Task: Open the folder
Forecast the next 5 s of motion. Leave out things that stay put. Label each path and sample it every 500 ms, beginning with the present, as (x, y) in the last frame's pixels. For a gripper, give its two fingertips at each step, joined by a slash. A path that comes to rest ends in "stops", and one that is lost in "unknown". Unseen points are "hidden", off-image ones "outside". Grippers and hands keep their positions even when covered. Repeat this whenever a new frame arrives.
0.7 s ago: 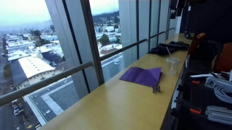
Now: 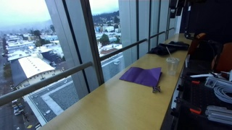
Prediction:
gripper: (178, 15)/(173, 18) (178, 16)/(172, 18) (166, 24)/(162, 23) (159, 36)/(157, 34) (158, 48)/(157, 48) (158, 54)/(157, 54) (158, 60)/(156, 60) (157, 68)/(155, 68) (155, 71)/(153, 71) (155, 71)/(153, 71) (156, 69)/(155, 69)

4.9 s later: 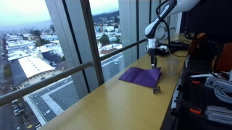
purple folder: (141, 77) (141, 74) (142, 70) (143, 62) (140, 63) (137, 67) (135, 70) (133, 75) (132, 80) (132, 82) (132, 82)
gripper: (156, 69)/(154, 69) (157, 70)/(156, 70) (156, 59)/(156, 59) (155, 46)/(155, 46) (147, 51)/(147, 51) (143, 63)/(143, 63) (141, 65)/(141, 65) (139, 64)/(138, 64) (134, 60)/(132, 65) (134, 50)/(130, 56) (145, 44)/(143, 47)

